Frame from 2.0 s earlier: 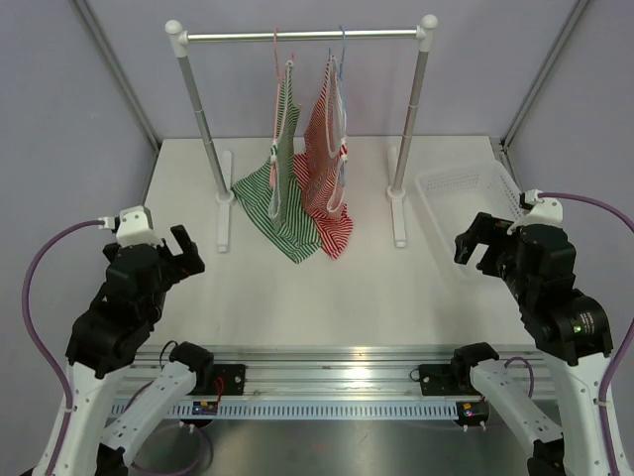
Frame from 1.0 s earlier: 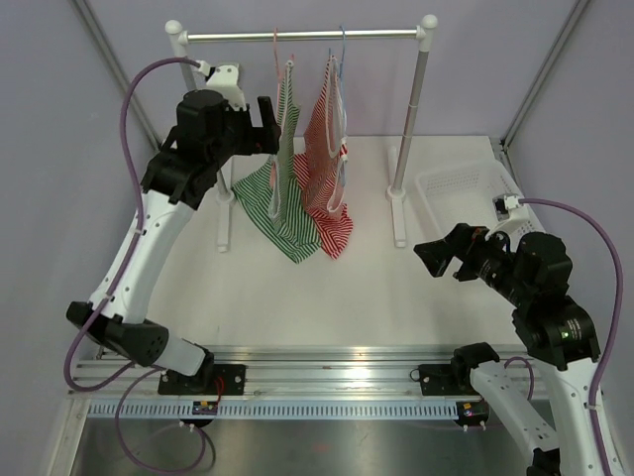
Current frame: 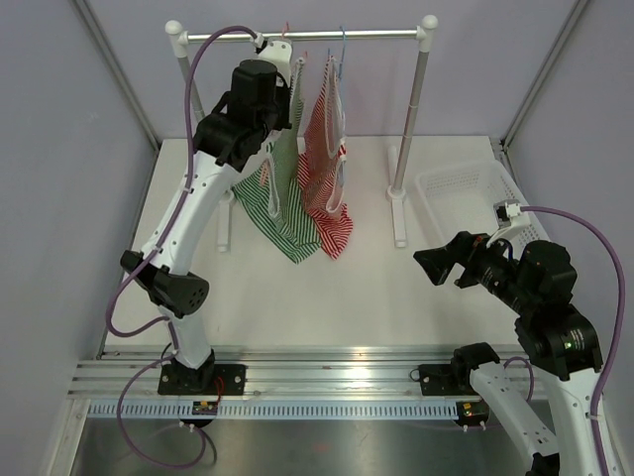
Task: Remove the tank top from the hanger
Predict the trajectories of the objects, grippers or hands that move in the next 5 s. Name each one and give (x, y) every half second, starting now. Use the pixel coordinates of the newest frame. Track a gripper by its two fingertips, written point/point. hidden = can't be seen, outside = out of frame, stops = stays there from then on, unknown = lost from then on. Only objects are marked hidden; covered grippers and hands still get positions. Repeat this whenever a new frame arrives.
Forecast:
green striped tank top: (281, 187) (269, 192) (251, 257) (270, 280) (270, 280) (273, 279) (277, 277) (290, 270) (295, 272) (327, 286) (338, 295)
pink hanger: (284, 105) (242, 117) (223, 222) (262, 277) (266, 277) (267, 276) (267, 275) (272, 253) (287, 188) (255, 132) (238, 157)
robot's left gripper: (280, 106)/(281, 106) (240, 116)/(240, 116) (224, 235)/(224, 235) (267, 280)/(267, 280) (272, 278)/(272, 278) (274, 279)/(274, 279) (271, 278)/(271, 278) (272, 278)/(272, 278) (278, 221)/(279, 222) (252, 165)/(253, 165) (241, 169)/(241, 169)
robot's right gripper: (416, 252)/(446, 248) (408, 245)/(435, 240) (370, 242)/(384, 239) (325, 257)/(346, 253) (315, 256)/(340, 249) (320, 246)/(336, 241) (339, 241)/(339, 241) (374, 228)/(374, 228) (365, 230)/(365, 230) (386, 238)/(386, 238) (362, 263)/(384, 258)

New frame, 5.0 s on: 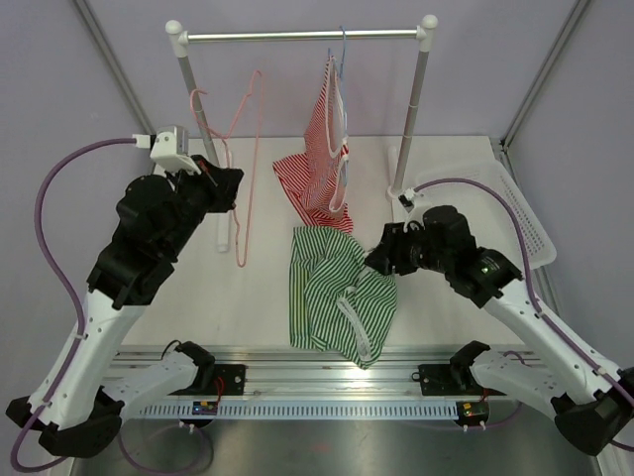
green striped tank top: (338, 295) (341, 295) (342, 296) (343, 295) (345, 295) (346, 294) (346, 294) (352, 292) (386, 254) (452, 205) (465, 197)
pink hanger: (238, 159) (252, 127) (250, 113) (251, 104) (254, 101) (259, 106) (262, 105) stops
robot's left gripper: (240, 171)/(241, 171) (255, 137)/(255, 137) (252, 116)/(252, 116) (256, 106)/(256, 106) (255, 105)/(257, 105) (224, 131)/(263, 125) (190, 181)/(230, 173) (170, 223)/(211, 217) (165, 225)/(207, 218) (166, 225)/(208, 218) (163, 215)/(205, 210)
robot's right gripper: (366, 260)/(381, 257) (369, 258)/(399, 253) (368, 267)/(403, 258) (369, 270)/(401, 257) (351, 288)/(381, 274) (334, 303)/(364, 288) (328, 296)/(356, 285) (346, 284)/(346, 284) (398, 228)/(398, 228) (495, 163)/(495, 163) (487, 185)/(488, 185)

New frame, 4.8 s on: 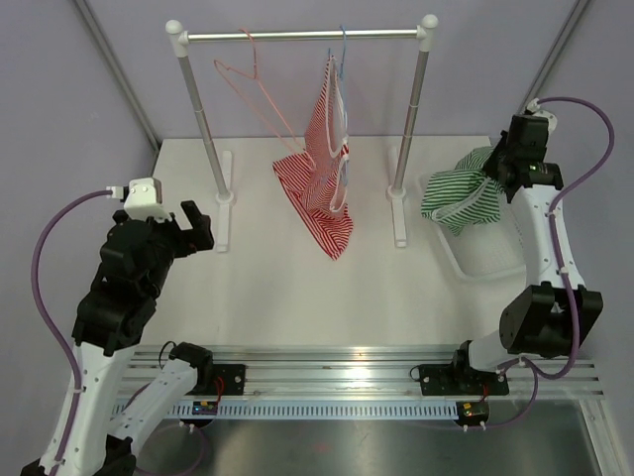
green striped tank top: (466, 193) (463, 206) (462, 213) stops
red striped tank top: (321, 171) (321, 171) (321, 171) (321, 171) (320, 171) (318, 171) (318, 176) (312, 218) (309, 246) (313, 244) (314, 248)
pink hanger: (263, 101) (261, 102) (261, 103) (260, 104) (259, 104) (260, 105) (260, 105) (292, 162) (315, 210) (310, 214) (317, 183)
blue hanger: (340, 107) (340, 107) (340, 107) (338, 107) (334, 108) (330, 104) (316, 92) (311, 156) (315, 210) (310, 214) (317, 183)
robot's left gripper: (166, 222)/(208, 216) (181, 188)/(220, 185) (287, 137)/(332, 143) (320, 118)/(359, 125) (327, 115)/(339, 116) (332, 112)/(332, 112) (314, 96)/(314, 96) (308, 175)/(308, 175) (309, 220)/(309, 220) (299, 227)/(299, 227) (300, 229)/(300, 229)
robot's right gripper: (494, 168)/(494, 168) (470, 190)/(500, 208) (464, 165)/(495, 181) (432, 195)/(458, 203) (427, 204)/(452, 210) (425, 204)/(451, 212) (423, 193)/(448, 201) (374, 183)/(390, 187) (351, 182)/(365, 184) (370, 183)/(370, 183) (378, 175)/(378, 175)

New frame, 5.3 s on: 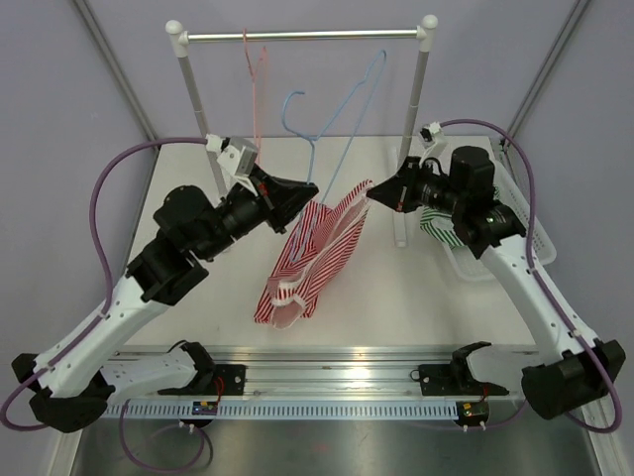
red striped tank top: (313, 255) (334, 268) (327, 273) (327, 274) (327, 274) (327, 274) (326, 272) (335, 262) (387, 224) (455, 195) (470, 228)
pink hanger: (327, 144) (329, 116) (307, 143) (301, 112) (300, 101) (307, 104) stops
blue hanger: (327, 144) (329, 116) (307, 143) (301, 112) (300, 101) (307, 104) stops
robot's left gripper: (317, 186)/(318, 187) (322, 150)/(322, 150) (304, 166)/(304, 166) (301, 110)/(301, 110) (305, 115)/(306, 115) (282, 121)/(316, 122) (219, 155)/(260, 159) (180, 224)/(222, 224) (180, 250)/(221, 248) stops
robot's right gripper: (370, 192)/(370, 192) (376, 216)/(376, 216) (352, 240)/(383, 237) (354, 239)/(385, 235) (351, 255)/(380, 251) (339, 278)/(370, 271) (331, 287)/(361, 279) (353, 275)/(353, 275) (412, 189)/(412, 189) (505, 163)/(505, 163) (455, 236)/(455, 236)

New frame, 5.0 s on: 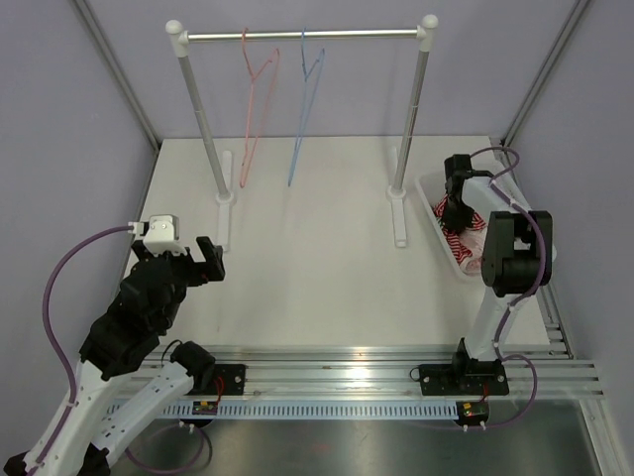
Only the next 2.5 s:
robot's left gripper: (180, 249)/(220, 247) (176, 250)/(217, 247) (147, 244)/(188, 230) (150, 246)/(191, 234) (158, 256)/(199, 247) (160, 255)/(200, 246)
robot's right gripper: (456, 233)/(456, 233) (452, 209)/(475, 218) (439, 182)/(478, 191) (441, 227)/(483, 231) (446, 242)/(488, 245) (442, 241)/(484, 245)

